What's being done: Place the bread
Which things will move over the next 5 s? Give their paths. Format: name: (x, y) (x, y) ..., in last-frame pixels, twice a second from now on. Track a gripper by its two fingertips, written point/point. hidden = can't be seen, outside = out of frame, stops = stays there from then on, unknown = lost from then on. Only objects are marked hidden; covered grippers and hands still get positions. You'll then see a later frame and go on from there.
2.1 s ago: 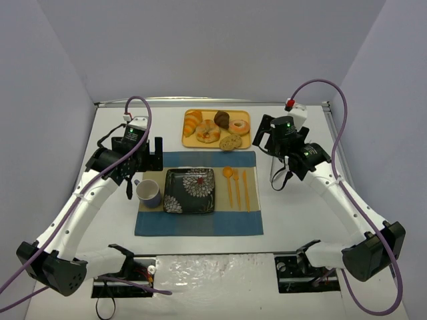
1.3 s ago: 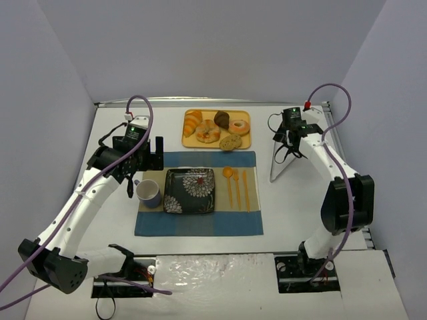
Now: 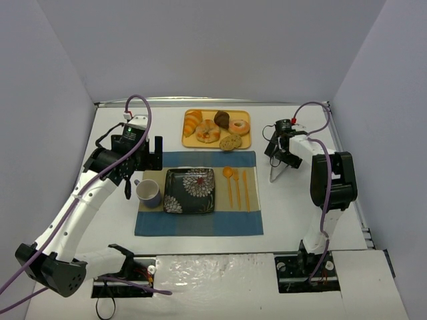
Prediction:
metal tongs: (282, 157) (282, 157) (282, 157) (282, 153) (280, 145) (278, 134) (260, 125) (229, 119) (226, 120) (226, 127) (227, 127)
right gripper: (269, 153)/(298, 165) (268, 152)/(296, 164) (274, 155)/(289, 162) (277, 151)/(290, 157) (276, 143)/(288, 147) (271, 133)/(285, 135) (255, 127)/(268, 125) (225, 120)/(237, 117) (219, 121)/(234, 118) (219, 128)/(235, 126) (221, 129)/(234, 127)

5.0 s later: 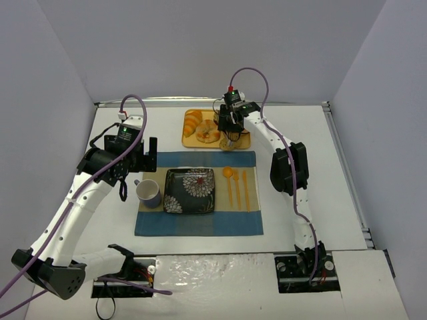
metal tongs: (227, 127) (227, 120) (224, 123) (211, 171) (205, 193) (198, 197) (198, 197) (198, 190) (204, 156) (219, 127) (229, 132)
dark brown croissant: (222, 119) (223, 111) (218, 110) (199, 159) (193, 182) stops
left gripper: (108, 136)/(153, 138) (108, 136)/(153, 138) (108, 136)/(153, 137) (108, 136)/(153, 136) (110, 137)/(154, 137) (116, 137)/(159, 137) (119, 130)/(160, 128) (114, 129)/(155, 126) (107, 128)/(149, 122) (98, 127)/(141, 118) (97, 127)/(141, 119)
right gripper: (221, 129)/(234, 127) (222, 123)/(234, 120) (221, 126)/(231, 122) (209, 175)/(217, 167) (202, 196)/(210, 189) (195, 199)/(204, 193) (195, 200)/(205, 191) (193, 196)/(206, 185) (200, 161)/(212, 150) (215, 131)/(228, 122) (223, 133)/(237, 127)

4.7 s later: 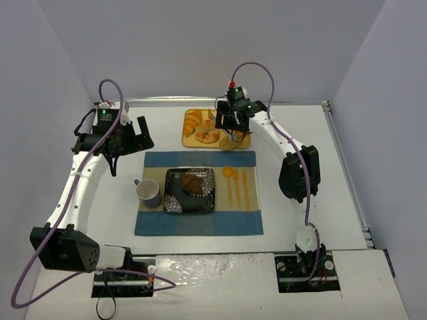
metal tongs: (224, 126) (234, 137) (236, 129) (237, 133) (240, 137) (243, 144) (244, 146) (244, 146) (243, 148) (244, 145) (240, 154)
seeded bread slice: (230, 143) (230, 143) (230, 143) (229, 143) (228, 143) (228, 143) (228, 143) (229, 143) (229, 142) (226, 135) (218, 141)
left gripper: (97, 126)/(141, 117) (97, 128)/(141, 120) (97, 129)/(141, 122) (97, 131)/(141, 123) (97, 132)/(141, 124) (97, 133)/(141, 124) (97, 133)/(141, 124) (97, 133)/(141, 124) (98, 134)/(142, 126) stops
right gripper: (218, 128)/(232, 121) (228, 137)/(242, 133) (230, 131)/(244, 125) (232, 135)/(246, 128) (236, 140)/(248, 133) (239, 148)/(252, 140) (240, 150)/(252, 142) (240, 151)/(252, 144) (240, 152)/(251, 146) (241, 150)/(251, 144) (237, 158)/(247, 151)

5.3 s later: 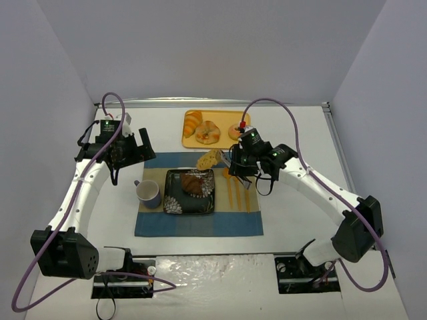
metal tongs: (234, 168) (236, 181) (227, 201) (220, 211) (216, 208) (213, 205) (221, 182) (265, 139) (273, 143) (280, 149) (284, 163)
seeded bread slice: (209, 159) (208, 172) (196, 195) (189, 205) (189, 200) stops
right gripper: (231, 173)/(240, 165) (233, 186)/(242, 177) (224, 205)/(232, 196) (217, 214)/(224, 206) (214, 212)/(220, 202) (211, 211)/(219, 197) (217, 188)/(227, 176) (257, 143)/(273, 138) (264, 146)/(282, 146) (270, 150)/(290, 154) (269, 160)/(297, 171)

